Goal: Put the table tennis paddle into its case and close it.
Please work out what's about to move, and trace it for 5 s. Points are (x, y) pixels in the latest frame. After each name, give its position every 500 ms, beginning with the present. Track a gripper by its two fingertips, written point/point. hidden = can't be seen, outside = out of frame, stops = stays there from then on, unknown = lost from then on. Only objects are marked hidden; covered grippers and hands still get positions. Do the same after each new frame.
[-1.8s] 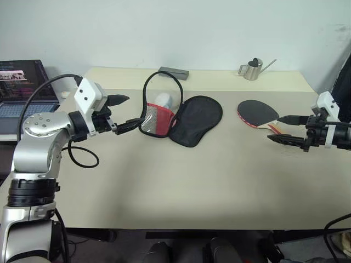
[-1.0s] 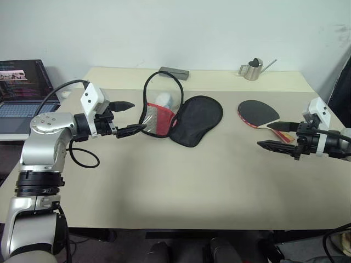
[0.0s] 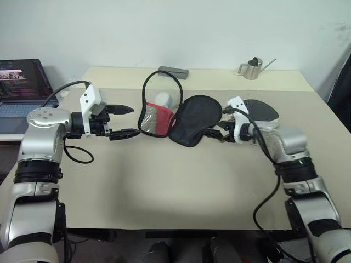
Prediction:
table tennis paddle: (261, 117) (260, 116) (254, 114) (253, 114) (253, 114) (254, 114) (254, 114) (255, 114) (257, 115) stops
red and black paddle case: (179, 113) (177, 113) (172, 113) (171, 112) (173, 115) (180, 119) (185, 122) (187, 123) stops
blue and white plush keychain: (163, 101) (161, 100) (156, 101) (154, 101) (155, 102) (157, 104) (159, 105) (160, 105) (163, 105) stops
left gripper: (141, 131)/(134, 110) (148, 131)/(140, 111) (148, 130)/(140, 110) (148, 133)/(140, 112) (151, 139)/(146, 117) (158, 144)/(153, 122) (162, 144)/(157, 122) (164, 143)/(159, 121) (165, 143)/(160, 121) (165, 143)/(161, 121) (167, 138)/(162, 116)
right gripper: (202, 131)/(216, 124) (200, 133)/(210, 130) (193, 129)/(201, 132) (193, 130)/(197, 132) (198, 132)/(199, 134) (210, 134)/(212, 135) (218, 135)/(220, 136) (220, 135)/(221, 137) (222, 135)/(224, 137) (226, 131)/(233, 134) (255, 117)/(273, 110)

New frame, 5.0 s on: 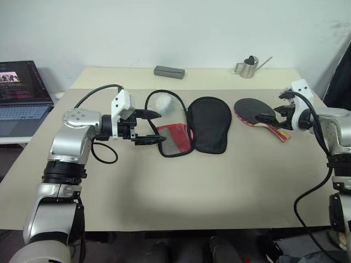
table tennis paddle: (258, 115) (258, 115) (257, 115) (255, 114) (258, 111) (249, 108) (230, 105) (214, 114) (203, 115) (202, 119) (203, 119)
left gripper: (167, 138)/(162, 116) (170, 136)/(166, 114) (170, 135)/(166, 113) (170, 132)/(166, 110) (166, 129)/(160, 107) (161, 129)/(154, 107) stops
right gripper: (255, 117)/(273, 110) (264, 128)/(281, 122) (267, 135)/(283, 130) (264, 137)/(276, 133) (263, 134)/(271, 132) (255, 127)/(260, 125) (238, 119)/(243, 117) (224, 129)/(229, 128) (212, 131)/(217, 129) (204, 133)/(217, 129) (211, 135)/(228, 125)

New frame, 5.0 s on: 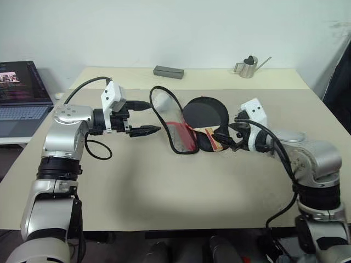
red and black paddle case: (191, 122) (191, 122) (192, 121) (193, 119) (194, 119) (195, 119) (198, 119) (206, 116) (208, 115) stops
left gripper: (161, 128)/(153, 105) (161, 128)/(154, 105) (161, 127)/(154, 105) (161, 127)/(154, 105) (165, 125)/(156, 105) (170, 123)/(160, 104) (177, 120)/(167, 102) (201, 119)/(193, 100) (221, 122)/(212, 103) (228, 124)/(219, 106) (231, 127)/(222, 108)
right gripper: (211, 135)/(228, 125) (216, 148)/(229, 134) (214, 147)/(226, 133) (211, 145)/(222, 132) (210, 143)/(222, 128) (212, 141)/(223, 125) (214, 141)/(227, 123) (219, 147)/(233, 129) (224, 149)/(241, 133) (226, 145)/(245, 131) (226, 135)/(247, 123)

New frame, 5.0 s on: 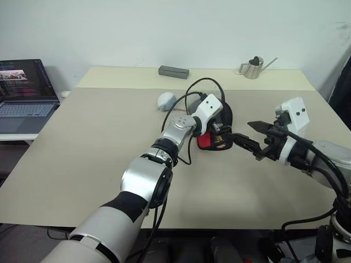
table tennis paddle: (207, 117) (207, 117) (206, 117) (205, 117) (205, 117) (203, 117) (201, 117) (200, 117) (199, 119) (199, 127) (201, 139)
red and black paddle case: (210, 116) (209, 115) (208, 115) (207, 118) (207, 119) (205, 119) (203, 119) (201, 119) (200, 122) (200, 131) (202, 144)
blue and white plush keychain: (167, 101) (166, 101) (166, 101) (164, 101) (163, 101) (161, 101) (159, 102) (157, 102) (157, 102) (161, 104) (172, 108)
left gripper: (231, 127)/(222, 108) (211, 118)/(201, 100) (190, 109)/(180, 93) (181, 107)/(171, 91) (180, 109)/(171, 92) (180, 111)/(171, 94) (177, 114)/(168, 97) (174, 117)/(166, 100) (164, 138)/(158, 119) (159, 151)/(155, 131) (156, 166)/(155, 144)
right gripper: (226, 135)/(247, 123) (213, 125)/(232, 114) (199, 115)/(217, 105) (204, 118)/(215, 112) (214, 126)/(222, 124) (214, 129)/(221, 132) (212, 129)/(217, 132) (210, 129)/(213, 133) (207, 132)/(209, 136) (207, 141)/(209, 144) (210, 155)/(213, 158)

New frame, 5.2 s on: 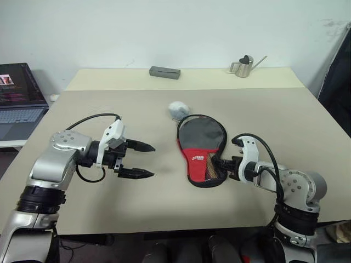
table tennis paddle: (202, 145) (203, 156) (204, 168) (203, 172) (201, 174) stops
red and black paddle case: (203, 149) (204, 161) (205, 174) (203, 178) (200, 181) stops
blue and white plush keychain: (179, 111) (180, 118) (180, 127) (180, 128) (181, 128) (183, 128) stops
left gripper: (155, 174)/(156, 150) (152, 187)/(156, 161) (154, 192)/(159, 165) (155, 191)/(160, 164) (155, 191)/(161, 164) (158, 188)/(163, 161) (159, 173)/(160, 150) (146, 159)/(141, 139) (146, 155)/(141, 134) (157, 141)/(151, 121) (172, 134)/(164, 116)
right gripper: (212, 161)/(214, 164) (214, 175)/(217, 178) (217, 191)/(219, 193) (214, 196)/(216, 198) (208, 200)/(210, 203) (211, 191)/(218, 190) (217, 158)/(232, 145) (199, 157)/(208, 134) (186, 165)/(201, 143) (188, 168)/(201, 148) (189, 174)/(199, 153)

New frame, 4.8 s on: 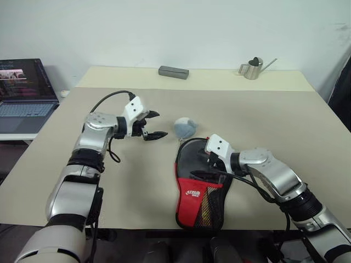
blue and white plush keychain: (185, 128) (184, 128) (186, 129) (186, 131) (185, 133) (182, 134) (179, 133) (179, 133) (180, 133) (180, 133) (186, 133)
left gripper: (168, 133)/(160, 115) (177, 136)/(170, 117) (184, 133)/(178, 116) (183, 134)/(179, 122) (183, 136)/(180, 129) (180, 137)/(178, 133) (178, 136)/(176, 133) (179, 136)/(177, 132) (180, 135)/(178, 132) (180, 134)/(179, 131) (185, 133)/(184, 130)
right gripper: (190, 173)/(200, 151) (188, 176)/(197, 155) (185, 176)/(195, 156) (188, 176)/(199, 156) (191, 176)/(203, 156) (191, 173)/(203, 154) (187, 171)/(198, 154) (186, 172)/(197, 154) (186, 173)/(197, 156) (186, 176)/(197, 157) (190, 179)/(200, 161)

